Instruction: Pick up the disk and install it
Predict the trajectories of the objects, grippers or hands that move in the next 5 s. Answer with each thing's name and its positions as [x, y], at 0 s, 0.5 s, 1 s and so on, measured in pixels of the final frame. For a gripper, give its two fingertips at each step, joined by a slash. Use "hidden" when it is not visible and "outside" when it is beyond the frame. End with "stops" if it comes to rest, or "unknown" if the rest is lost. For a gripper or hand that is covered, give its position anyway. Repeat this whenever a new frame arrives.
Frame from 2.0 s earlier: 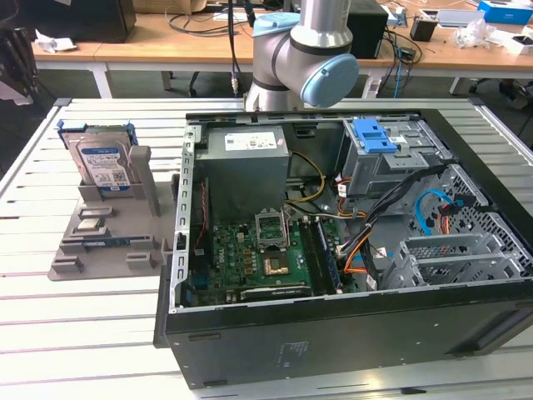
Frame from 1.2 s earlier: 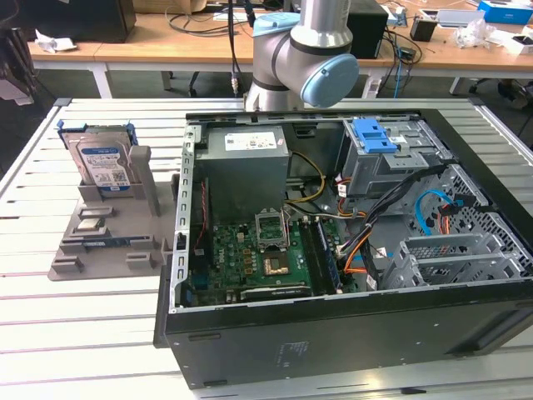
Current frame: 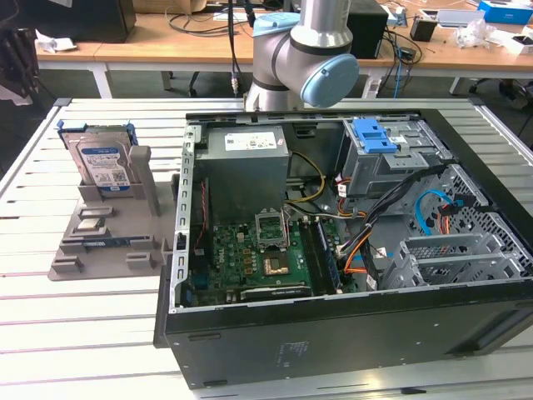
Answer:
gripper: [40, 119]/[40, 119] [40, 119]/[40, 120] [41, 119]/[40, 119] [39, 118]/[38, 118] [39, 118]/[38, 118] [39, 118]/[38, 118] [39, 118]/[38, 119] [42, 114]/[35, 123] [44, 111]/[33, 125] [46, 110]/[35, 124] [52, 108]/[42, 122]

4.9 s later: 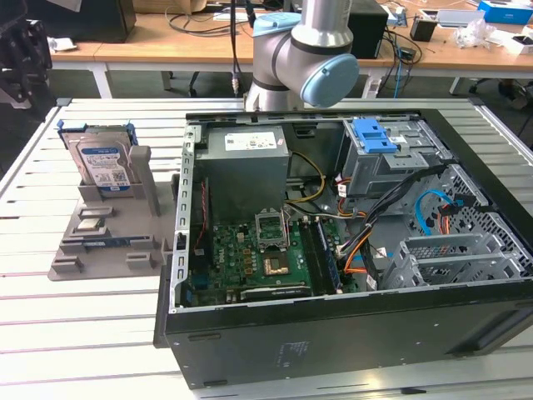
gripper: [51, 109]/[41, 122] [55, 108]/[46, 122] [61, 112]/[51, 126] [67, 109]/[58, 123] [71, 107]/[62, 120] [73, 106]/[65, 119] [75, 106]/[67, 118] [77, 106]/[69, 119] stops

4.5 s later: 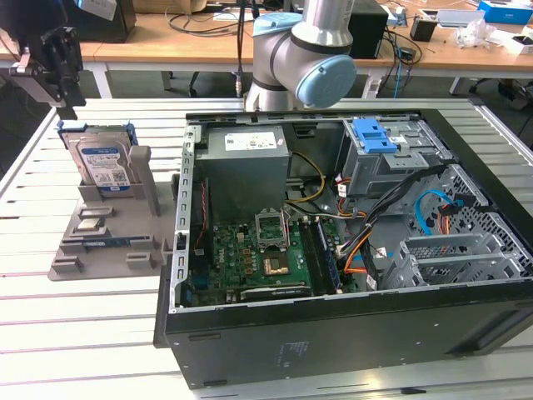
gripper: [79, 108]/[71, 120] [81, 109]/[73, 121] [82, 109]/[74, 122] [84, 111]/[76, 124] [86, 114]/[79, 126] [82, 117]/[75, 129] [81, 118]/[73, 130] [81, 116]/[72, 131] [82, 115]/[71, 132] [81, 115]/[70, 133] [83, 120]/[72, 138]

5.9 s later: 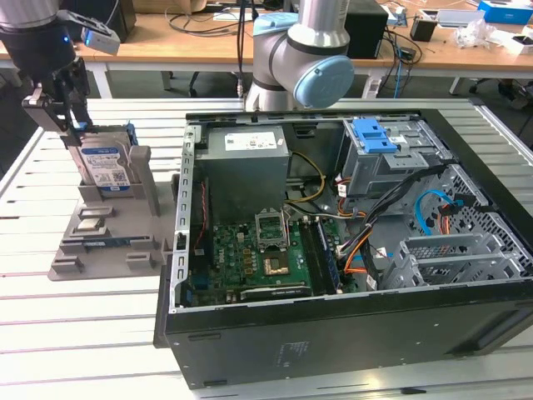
gripper: [86, 128]/[76, 146] [88, 130]/[78, 148] [90, 135]/[80, 152] [92, 137]/[84, 155] [94, 141]/[87, 158] [94, 142]/[88, 159] stops

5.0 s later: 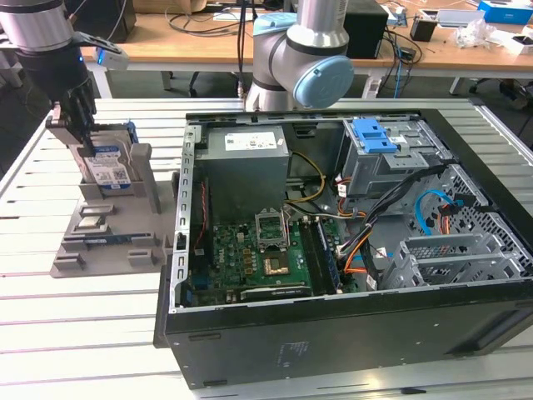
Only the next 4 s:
hard disk in blue caddy: [103, 160] [102, 156] [101, 152] [99, 147] [98, 142] [97, 137] [95, 133] [94, 129] [92, 126]
gripper: [93, 146]/[89, 156] [92, 143]/[88, 153] [90, 138]/[86, 148] [88, 133]/[84, 144] [87, 129]/[82, 139] [84, 123]/[80, 133] [82, 118]/[78, 128] [81, 115]/[76, 125] [79, 111]/[75, 121]

